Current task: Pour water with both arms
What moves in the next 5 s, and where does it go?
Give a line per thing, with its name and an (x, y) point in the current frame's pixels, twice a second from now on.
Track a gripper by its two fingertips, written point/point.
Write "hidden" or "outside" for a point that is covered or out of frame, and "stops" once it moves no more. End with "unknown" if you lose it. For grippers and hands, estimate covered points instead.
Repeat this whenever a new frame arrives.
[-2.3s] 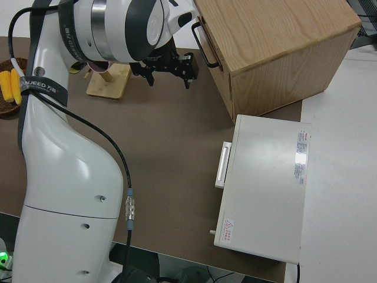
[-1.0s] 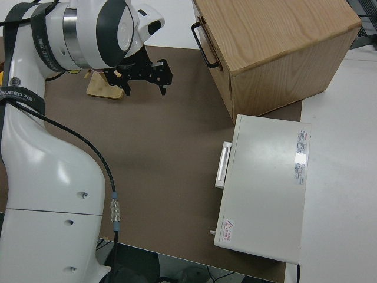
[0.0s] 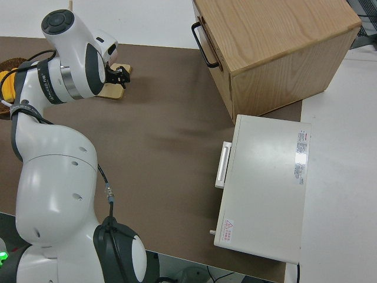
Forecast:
pink mug: hidden hidden hidden hidden hidden hidden hidden (113, 59) (121, 59) (127, 67) (130, 84)
robot's right gripper: (123, 86)/(98, 91) (123, 70)/(100, 77) (121, 61)/(100, 69) (117, 55)/(99, 62) (112, 56)/(105, 59) (112, 55)/(111, 55) (115, 54)/(113, 55) (122, 51)/(120, 52) (131, 52)/(129, 54) (135, 52)/(133, 53) (149, 57)/(147, 58)

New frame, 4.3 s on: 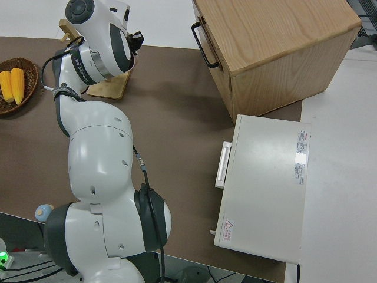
pink mug: (125, 60) (128, 76) (131, 93) (122, 110) (90, 126) (66, 139) (52, 141) (43, 140) hidden hidden hidden
robot's right gripper: (135, 53)/(133, 54) (141, 53)/(140, 54) (152, 74)/(150, 75) (132, 108)/(130, 109) (98, 125)/(96, 125) (71, 142)/(69, 142) (54, 147)/(53, 146) (49, 147)/(48, 146) (56, 141)/(44, 135) (69, 132)/(52, 122) (71, 125)/(52, 115)

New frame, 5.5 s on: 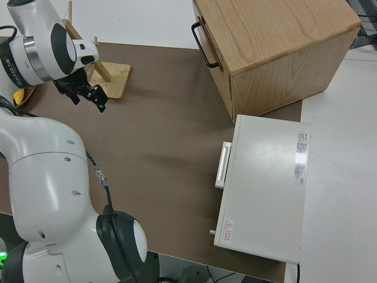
clear bottle with white sleeve: hidden hidden (1, 152) (4, 152) (9, 152) (11, 151) (10, 150) (9, 150) (7, 152) (5, 153) (3, 154)
robot's left gripper: outside outside (1, 156)/outside (3, 161)/outside (12, 160)/outside (13, 160)/(0, 157) (11, 159)/outside (11, 159)/outside (9, 163)/outside stops
robot's right gripper: (103, 110)/(79, 103) (148, 96)/(121, 94) (169, 96)/(141, 97) (177, 93)/(148, 96) (176, 91)/(147, 95) (182, 90)/(152, 93) (188, 92)/(158, 93) (190, 91)/(160, 92) (189, 91)/(159, 91) (183, 79)/(152, 79) (181, 72)/(149, 73)

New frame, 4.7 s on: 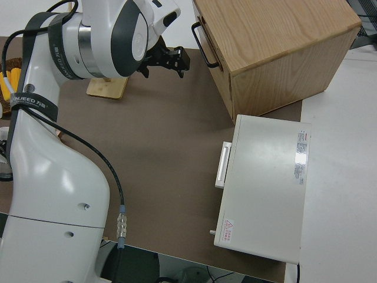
clear bottle with white sleeve: (4, 154) (3, 154) (5, 152) (6, 150) (8, 149) (8, 140) (6, 130) (1, 121) (0, 116) hidden hidden
robot's left gripper: (8, 163)/outside (8, 163)/outside (7, 161)/outside (12, 159)/outside (12, 159)/outside (13, 150)/(0, 149) (7, 135)/outside outside outside outside outside

